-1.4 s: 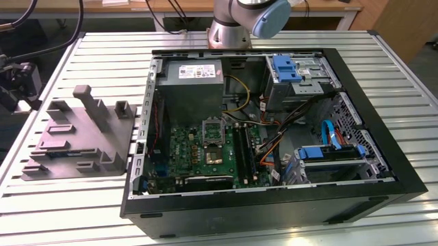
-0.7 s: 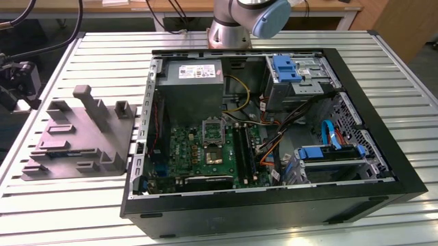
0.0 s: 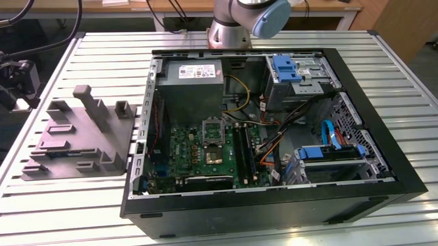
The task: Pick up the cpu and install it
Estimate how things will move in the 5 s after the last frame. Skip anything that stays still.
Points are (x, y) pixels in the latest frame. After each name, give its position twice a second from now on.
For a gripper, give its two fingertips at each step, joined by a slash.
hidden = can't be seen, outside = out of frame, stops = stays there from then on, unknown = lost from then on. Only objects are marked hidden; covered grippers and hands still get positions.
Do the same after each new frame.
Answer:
small square CPU chip: (21, 111) (20, 110) (19, 109) (18, 109) (18, 109) (17, 108) (16, 107) (15, 107) stops
gripper: (38, 110)/(19, 111) (38, 110)/(18, 111) (37, 109)/(18, 110) (37, 109)/(17, 110) (37, 109)/(17, 110) (37, 108)/(17, 110) (35, 107)/(15, 108) (34, 106)/(14, 107) stops

